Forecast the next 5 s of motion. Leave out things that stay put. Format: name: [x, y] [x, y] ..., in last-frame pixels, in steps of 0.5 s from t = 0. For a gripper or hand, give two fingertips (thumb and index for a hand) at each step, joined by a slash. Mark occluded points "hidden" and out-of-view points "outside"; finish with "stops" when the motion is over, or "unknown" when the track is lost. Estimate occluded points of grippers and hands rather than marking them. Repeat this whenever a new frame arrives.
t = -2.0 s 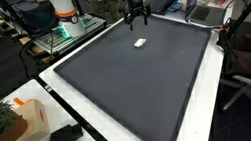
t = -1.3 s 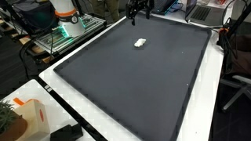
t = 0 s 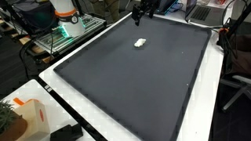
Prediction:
gripper: [137, 25]/[149, 18] [138, 32]/[150, 25] [138, 33]/[151, 26] [138, 37]/[151, 30] [138, 37]/[151, 31] [137, 42]/[151, 37] [139, 44]/[153, 39] [140, 46]/[154, 41] [140, 50]/[153, 46] [137, 50]/[150, 44] [145, 46]/[158, 38]

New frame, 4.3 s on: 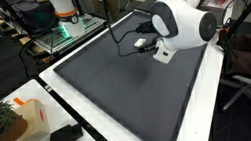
teal spoon: hidden hidden hidden hidden hidden hidden hidden [121, 16] [121, 8] [119, 6] [122, 4]
human hand: outside outside outside outside outside outside outside [119, 11]/[117, 14] [120, 4]/[122, 6] [120, 2]/[123, 4] outside
gripper: [140, 51]/[153, 46] [138, 49]/[151, 42] [149, 40]/[163, 31] [142, 32]/[157, 23] [133, 32]/[147, 26] [116, 19]/[128, 11] [113, 15]/[125, 8] [114, 10]/[124, 1] outside outside outside

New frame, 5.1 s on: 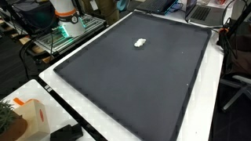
teal spoon: [122, 4] [124, 7] [125, 9] [127, 12] [131, 14] [131, 24] [133, 26] [137, 28] [140, 32] [141, 34] [141, 35]
gripper: outside outside outside outside outside [134, 11]/[132, 8] [136, 12]/[133, 9] [141, 14]/[137, 12] [143, 19]/[140, 17] [145, 21]/[142, 19] [148, 23]/[144, 20]

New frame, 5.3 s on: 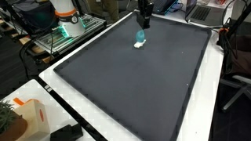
teal spoon: [140, 35] [130, 22] [131, 10] [132, 5] hidden hidden hidden hidden hidden hidden hidden
gripper: [145, 23]/[142, 20] [134, 8]/[131, 5] outside outside outside outside outside outside outside [132, 14]/[141, 8] [131, 23]/[141, 19]

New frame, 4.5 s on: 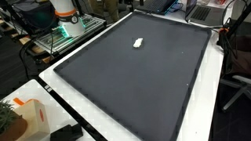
gripper: [132, 12]/[141, 6] [131, 23]/[141, 19] [133, 26]/[143, 20] [125, 32]/[133, 27] [126, 32]/[133, 27] [131, 29]/[138, 24] [134, 27]/[140, 22] [135, 30]/[139, 25] [134, 36]/[137, 30] [132, 39]/[135, 32] [133, 38]/[137, 31]

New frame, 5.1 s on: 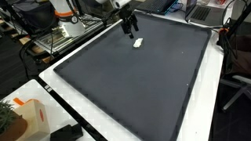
gripper: [133, 38]/[137, 31] [135, 35]/[140, 28] [133, 36]/[139, 29] [134, 35]/[139, 28] [135, 35]/[141, 28] [134, 37]/[141, 30] [135, 36]/[142, 29] [136, 34]/[144, 27] [135, 35]/[144, 28] [135, 33]/[144, 26] [138, 22]/[149, 17]

